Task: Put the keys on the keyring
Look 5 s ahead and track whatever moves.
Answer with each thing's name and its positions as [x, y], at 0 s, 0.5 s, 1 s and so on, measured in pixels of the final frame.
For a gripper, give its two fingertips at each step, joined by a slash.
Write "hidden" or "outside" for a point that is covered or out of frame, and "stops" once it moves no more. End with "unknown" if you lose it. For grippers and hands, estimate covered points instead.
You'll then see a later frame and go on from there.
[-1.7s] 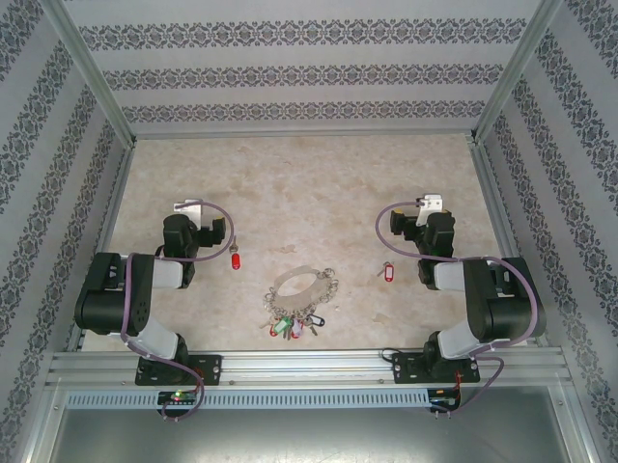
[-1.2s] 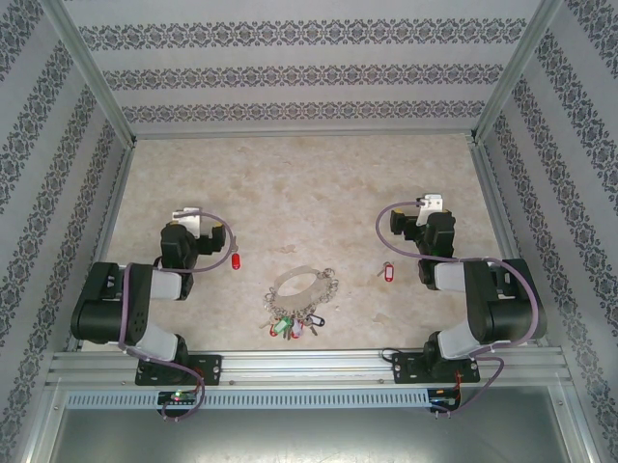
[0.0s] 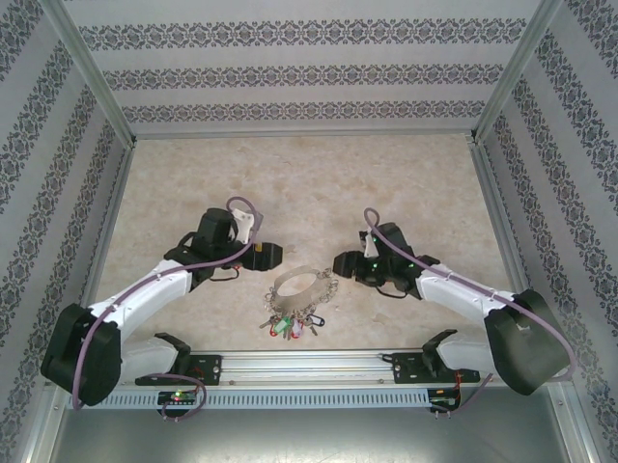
metal keyring plate with keys: [301, 293] [301, 293] [301, 293] [299, 292] [298, 291] [297, 286] [297, 285] [295, 285] [292, 285] stops
robot's left gripper: [262, 248]/[283, 253] [269, 268]/[291, 273] [272, 269]/[293, 276] [273, 277]/[290, 281] [275, 277]/[289, 280] [274, 272]/[290, 275] [275, 268]/[291, 272] [275, 272]/[290, 274] [273, 269]/[289, 272] [262, 262]/[284, 264] [271, 271]/[282, 272]
robot's right gripper: [334, 267]/[348, 272] [329, 287]/[343, 294] [321, 291]/[333, 297] [318, 285]/[327, 291] [315, 282]/[323, 287] [317, 274]/[321, 277] [316, 273]/[320, 275] [312, 271]/[319, 275] [312, 271]/[316, 273] [311, 267]/[314, 269] [302, 260]/[311, 263]

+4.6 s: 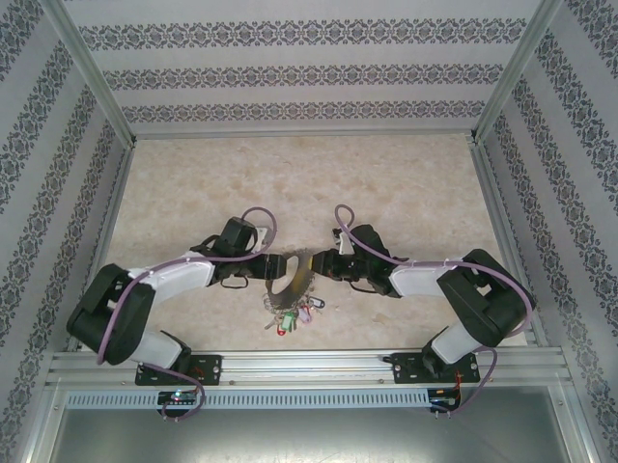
metal keyring plate with keys: [291, 283] [289, 284] [287, 287] [295, 264] [304, 241] [302, 232] [291, 213] stops
key with green tag: [288, 322] [292, 321] [293, 322] [304, 299] [316, 280] [315, 271] [300, 248] [284, 247] [277, 246] [283, 243] [283, 245]
robot's left gripper: [266, 266]/[284, 268] [271, 271]/[282, 272] [272, 271]/[283, 271] [262, 254]/[284, 256] [275, 229]/[286, 229] [285, 223]/[287, 223] [276, 205]/[276, 206] [282, 199]/[283, 200] stops
robot's right gripper: [309, 265]/[313, 266] [300, 260]/[308, 263] [300, 266]/[303, 267] [307, 247]/[308, 247] [320, 222]/[322, 222] [319, 212]/[319, 212] [336, 201]/[346, 203] [350, 224]/[357, 217] [315, 242]/[317, 237] [307, 235]/[310, 230] [306, 231]/[308, 227]

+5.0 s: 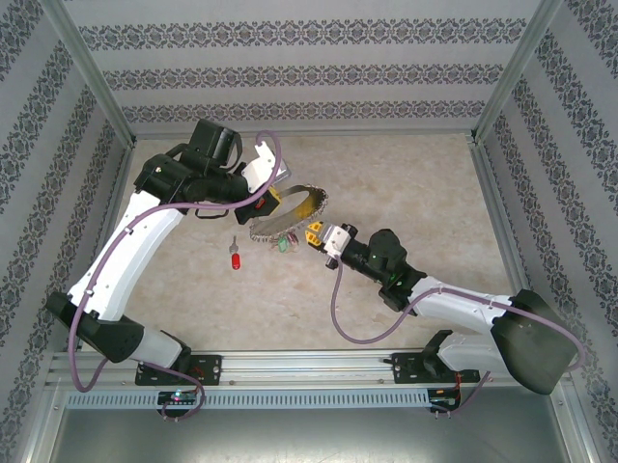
robot's right gripper: [306, 231]/[308, 227] [299, 234]/[300, 232] [292, 237]/[294, 233] [292, 233]/[295, 228] [294, 237]/[297, 232] [294, 238]/[297, 233] [294, 233]/[298, 227] [295, 231]/[299, 226] [297, 228]/[300, 223] [294, 230]/[298, 225] [289, 227]/[293, 222]

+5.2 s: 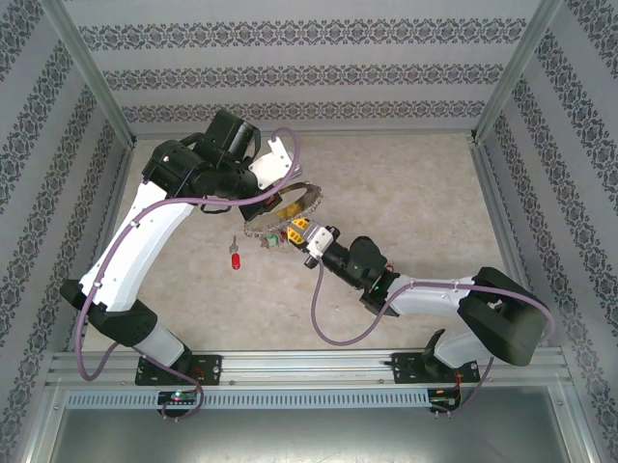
key with green tag: [272, 240] [272, 240] [271, 240] [270, 240] [271, 240] [270, 239] [269, 238] [269, 238] [269, 238] [271, 240] [286, 245]
robot's right gripper: [289, 227]/[292, 222] [289, 234]/[293, 229] [288, 227]/[292, 222] [290, 231]/[294, 226] [289, 229]/[293, 224] [288, 229]/[291, 225] [284, 228]/[289, 223] [286, 226]/[291, 220] [286, 222]/[291, 217] [289, 219]/[290, 218] [302, 221]/[303, 221]

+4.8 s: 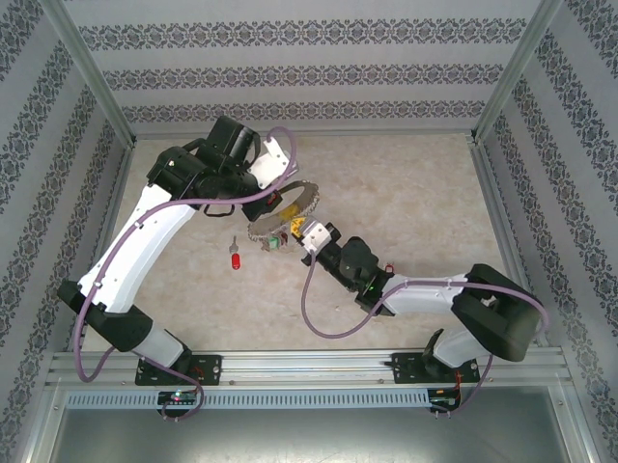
metal keyring plate with keys: [284, 212] [294, 217] [299, 238] [305, 250] [305, 248] [306, 247] [310, 244] [312, 247] [314, 249] [312, 249] [310, 253]
key with green tag: [274, 243] [299, 250] [308, 267] [315, 280] [313, 278] [318, 276] hidden hidden [304, 287] stops
robot's left gripper: [278, 200]/[279, 200] [278, 207]/[283, 210] [273, 223]/[286, 224] [267, 222]/[279, 223] [277, 255]/[291, 267] [289, 262]/[301, 280] [297, 262]/[309, 281] [298, 265]/[298, 266] [296, 264]/[297, 265] [295, 262]/[295, 263] [287, 269]/[288, 270]
robot's right gripper: [293, 222]/[294, 221] [314, 228]/[315, 228] [318, 238]/[318, 238] [317, 247]/[317, 246] [317, 243]/[318, 243] [318, 248]/[318, 248] [315, 246]/[316, 246] [317, 247]/[318, 247] [322, 249]/[322, 249] [322, 249]/[322, 249] [319, 257]/[319, 256]

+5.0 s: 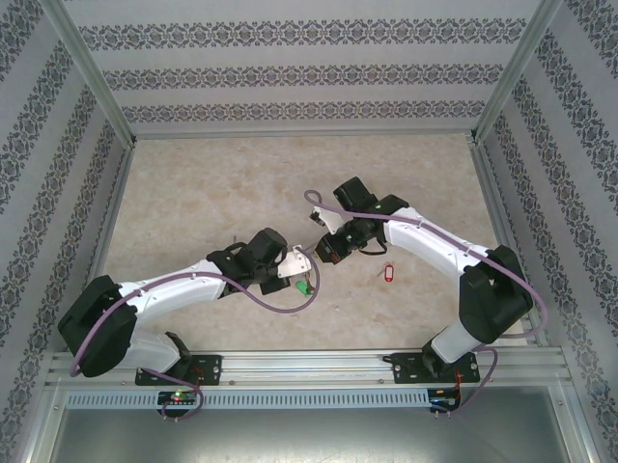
metal keyring plate with keys: [310, 253] [309, 256] [308, 265] [310, 280] [306, 276] [310, 271] [304, 264] [299, 230] [304, 239] [307, 237] [297, 215]
robot's left gripper: [287, 269]/[288, 270] [288, 261]/[292, 276] [283, 263]/[291, 281] [281, 249]/[290, 264] [282, 246]/[291, 260] [284, 248]/[292, 263] [278, 240]/[288, 254] [265, 227]/[277, 241] stops
robot's right gripper: [319, 257]/[319, 256] [317, 253]/[318, 253] [320, 268]/[320, 268] [320, 277]/[321, 277] [317, 272]/[317, 272] [318, 268]/[319, 268] [317, 261]/[317, 261] [298, 226]/[298, 226] [307, 234]/[308, 233] [314, 233]/[315, 232] [300, 217]/[301, 216]

